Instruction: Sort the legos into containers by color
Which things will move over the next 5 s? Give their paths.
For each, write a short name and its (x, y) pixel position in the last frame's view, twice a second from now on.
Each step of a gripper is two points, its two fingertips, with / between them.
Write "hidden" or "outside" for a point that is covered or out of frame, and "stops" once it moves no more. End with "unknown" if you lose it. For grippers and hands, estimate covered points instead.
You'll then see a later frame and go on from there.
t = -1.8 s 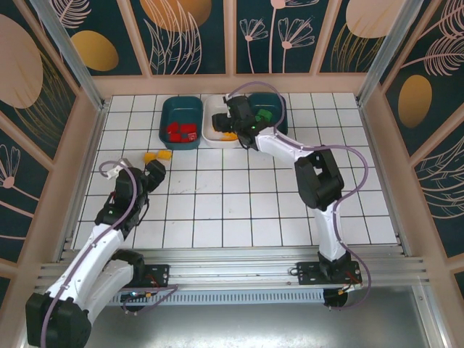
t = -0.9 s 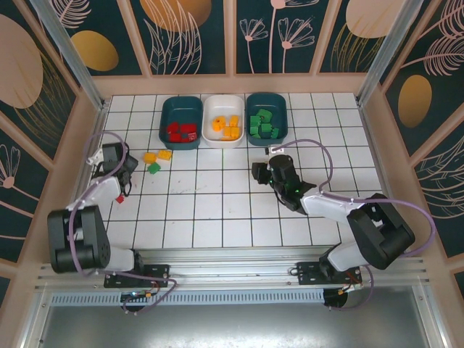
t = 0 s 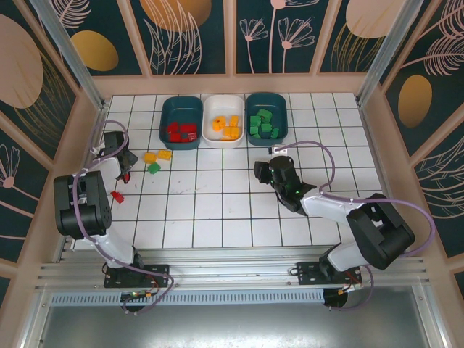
red lego brick: (125, 177) (125, 177) (125, 177) hidden hidden hidden hidden (174, 128) (191, 133) stops
robot's left gripper: (115, 167)/(124, 156) (114, 165)/(124, 152) (118, 173)/(127, 162) (122, 177)/(131, 166) (119, 173)/(130, 160) (121, 171)/(129, 162) (127, 158)/(131, 153) (161, 121)/(169, 113) (124, 144)/(139, 127) (110, 200)/(120, 180) (106, 204)/(116, 184)

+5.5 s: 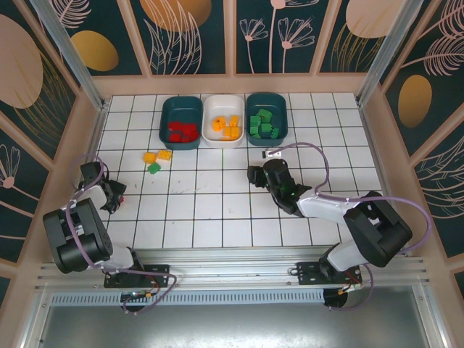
red lego brick: (117, 196) (125, 191) (143, 161) hidden (175, 112) stops
robot's left gripper: (111, 198)/(116, 187) (119, 188)/(121, 183) (136, 158)/(139, 153) (162, 115)/(170, 106) (144, 150)/(163, 136) (143, 163)/(163, 152) (155, 167)/(173, 157) (154, 168)/(171, 159) (154, 165)/(164, 160) (162, 160)/(168, 157) (237, 128)/(242, 127)
robot's right gripper: (251, 163)/(264, 162) (251, 163)/(264, 163) (250, 163)/(263, 163) (247, 164)/(261, 163) (247, 164)/(261, 163) (245, 165)/(260, 163) (245, 165)/(260, 163) (245, 164)/(260, 163) (245, 165)/(260, 163) (248, 162)/(263, 161) (281, 150)/(294, 154)

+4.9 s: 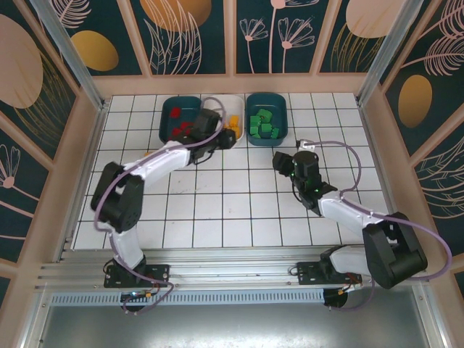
rounded yellow lego brick: (150, 157) (150, 157) (150, 157) hidden hidden (151, 158) (151, 156) (150, 151) (162, 135) hidden (215, 136)
robot's left gripper: (224, 132)/(230, 131) (264, 114)/(269, 114) (254, 109)/(271, 110) (172, 129)/(194, 120) (142, 163)/(155, 146) (144, 159)/(150, 140) (145, 161)/(148, 150) (146, 157)/(148, 149) (198, 116)/(203, 110) (217, 119)/(229, 113) (178, 132)/(202, 126)
robot's right gripper: (279, 149)/(292, 153) (285, 153)/(298, 157) (282, 153)/(295, 158) (261, 161)/(275, 162) (259, 162)/(273, 162) (258, 161)/(273, 161) (258, 161)/(273, 162) (258, 161)/(273, 162) (248, 166)/(261, 165) (244, 167)/(257, 165) (244, 167)/(257, 165)

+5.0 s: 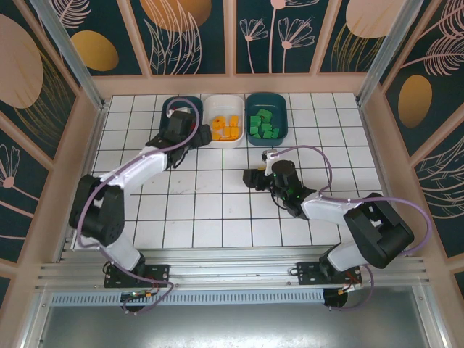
robot's left gripper: (179, 132)/(203, 126) (153, 156)/(177, 152) (153, 154)/(175, 151) (156, 152)/(174, 149) (159, 152)/(172, 150) (160, 158)/(170, 155) (198, 134)/(209, 132) (211, 117)/(228, 113) (188, 125)/(213, 120) (144, 142)/(171, 134) (130, 169)/(159, 165)
robot's right gripper: (244, 167)/(257, 165) (244, 166)/(257, 165) (244, 166)/(257, 164) (244, 166)/(257, 164) (244, 166)/(257, 164) (244, 166)/(257, 164) (249, 163)/(262, 163) (263, 159)/(278, 162) (265, 148)/(284, 152) (256, 109)/(284, 108) (285, 134)/(313, 130)

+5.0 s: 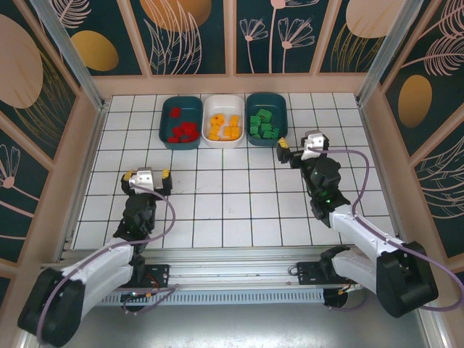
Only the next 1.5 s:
robot's left gripper: (130, 170)/(158, 166) (115, 167)/(142, 159) (116, 166)/(143, 158) (115, 157)/(141, 150)
robot's right gripper: (285, 134)/(314, 130) (297, 149)/(323, 146) (310, 157)/(336, 159) (313, 153)/(338, 156)

